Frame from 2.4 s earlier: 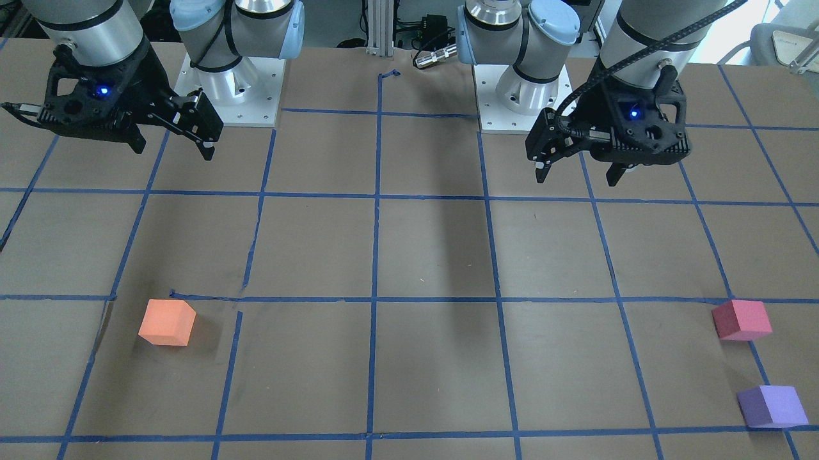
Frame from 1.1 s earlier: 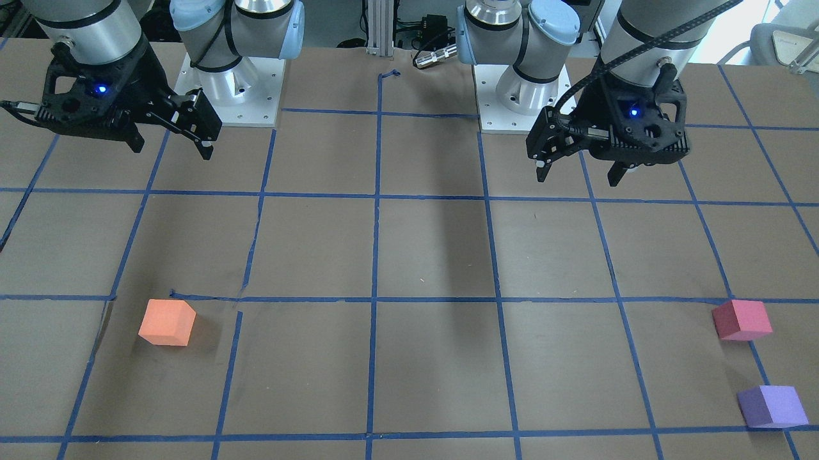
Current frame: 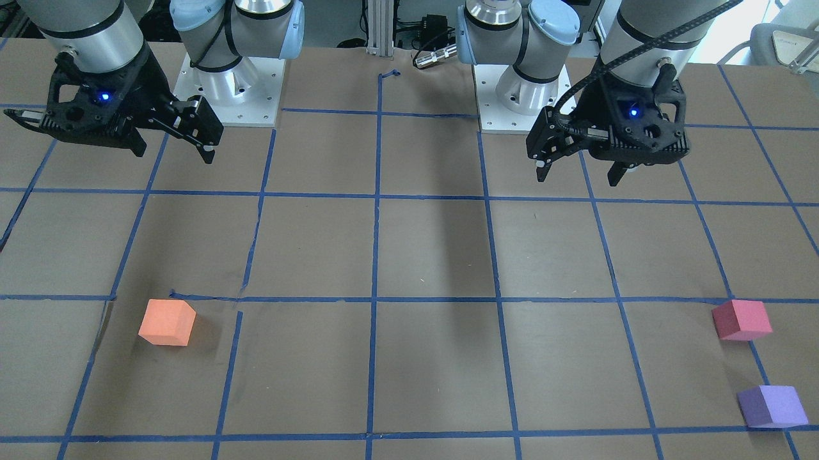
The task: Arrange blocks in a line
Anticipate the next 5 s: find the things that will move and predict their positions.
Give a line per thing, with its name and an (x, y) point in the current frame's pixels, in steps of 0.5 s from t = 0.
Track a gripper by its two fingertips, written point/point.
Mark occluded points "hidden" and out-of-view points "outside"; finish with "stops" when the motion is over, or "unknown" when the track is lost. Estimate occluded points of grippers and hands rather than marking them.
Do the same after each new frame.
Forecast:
orange block: (168, 322) (168, 322) (168, 322) (168, 322) (168, 322) (168, 322) (167, 322) (165, 325) (196, 331) (265, 335) (336, 339)
robot's right gripper: (205, 166)/(142, 159) (173, 194)/(111, 182) (158, 254)/(95, 249) (164, 304)/(105, 301) (177, 322)/(122, 321) (185, 324)/(134, 324) (186, 325)/(138, 325) (177, 328)/(146, 328) (209, 332)/(176, 331) (291, 339)/(258, 337) (357, 345)/(327, 342)

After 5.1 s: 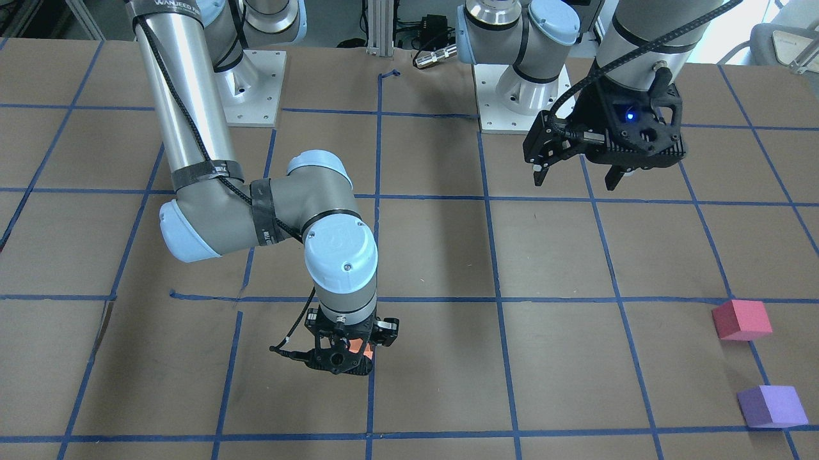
orange block: (354, 340) (374, 335) (392, 331) stops
robot's left gripper: (604, 186)/(540, 182) (604, 186)/(540, 183) (604, 186)/(539, 183) (605, 186)/(540, 183) (604, 190)/(539, 187) (588, 247)/(529, 244) (565, 303)/(512, 300) (540, 325)/(487, 321) (456, 319)/(404, 312) (426, 322)/(377, 316) (418, 330)/(370, 322)
robot's right gripper: (367, 344)/(337, 340) (392, 337)/(364, 332) (405, 331)/(376, 326) (417, 323)/(369, 316) (369, 312)/(313, 305) (277, 260)/(216, 251) (231, 223)/(167, 209) (230, 221)/(164, 209) (230, 199)/(164, 191) (227, 192)/(162, 185) (222, 190)/(158, 185)

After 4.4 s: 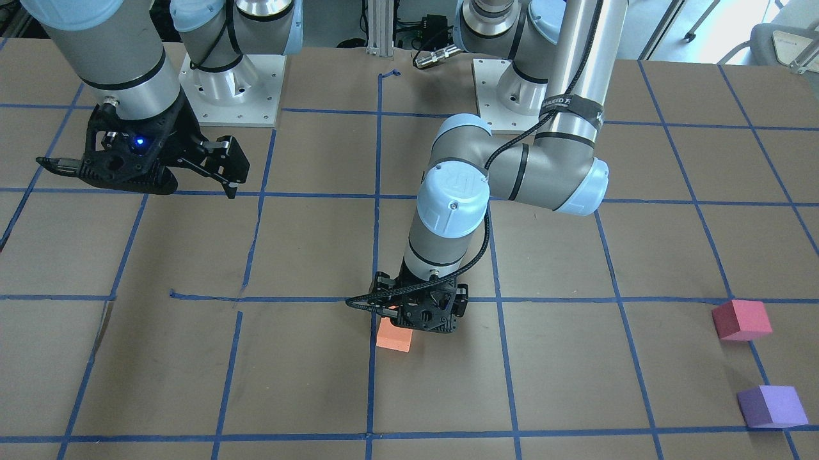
orange block: (397, 327) (397, 327) (397, 327) hidden hidden hidden hidden (605, 385) (658, 374) (723, 360) (746, 358)
robot's left gripper: (429, 321)/(379, 315) (418, 330)/(370, 322) (419, 335)/(372, 326) (420, 337)/(375, 329) (413, 336)/(386, 332) (418, 342)/(391, 339) (503, 378)/(475, 381) (594, 389)/(567, 393) (659, 377)/(631, 378) (731, 366)/(701, 363) (774, 363)/(744, 359)
robot's right gripper: (228, 192)/(163, 185) (222, 191)/(158, 185) (223, 186)/(160, 180) (224, 184)/(160, 178) (221, 184)/(157, 179) (221, 185)/(156, 179) (212, 186)/(147, 178) stops

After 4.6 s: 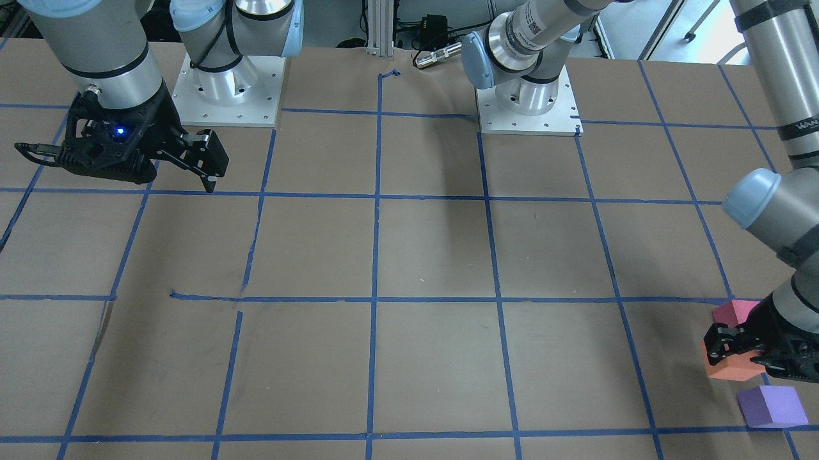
orange block: (733, 358) (748, 358) (763, 358) (777, 358) (768, 358) (758, 358) stops
robot's left gripper: (741, 365)/(711, 361) (779, 363)/(749, 360) (793, 366)/(764, 364) (788, 364)/(761, 363) (780, 365)/(753, 364) (765, 366)/(739, 364) (757, 367)/(731, 365) (759, 367)/(733, 366) stops

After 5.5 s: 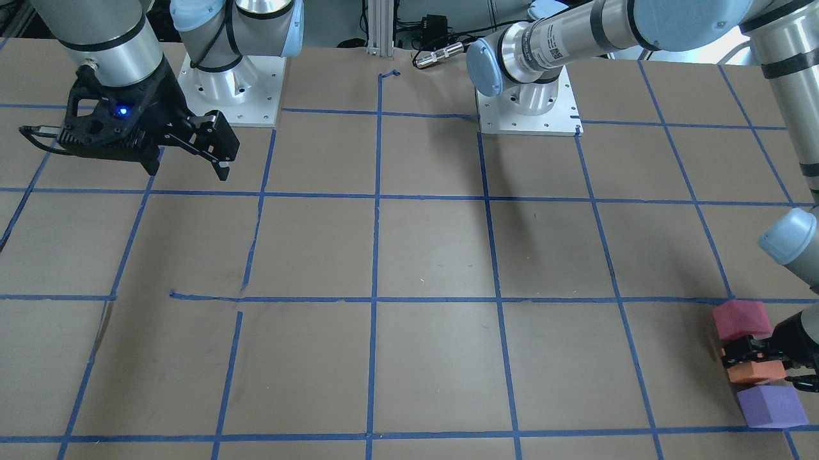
robot's left gripper: (772, 368)/(726, 364) (785, 368)/(738, 364) (808, 361)/(756, 357) outside/(775, 302) outside/(778, 207) (806, 167)/(746, 162) (708, 168)/(649, 173) (577, 177)/(516, 183) (582, 181)/(513, 175) (624, 185)/(555, 182) (619, 175)/(552, 174)
robot's right gripper: (222, 176)/(158, 170) (225, 156)/(161, 152) stops

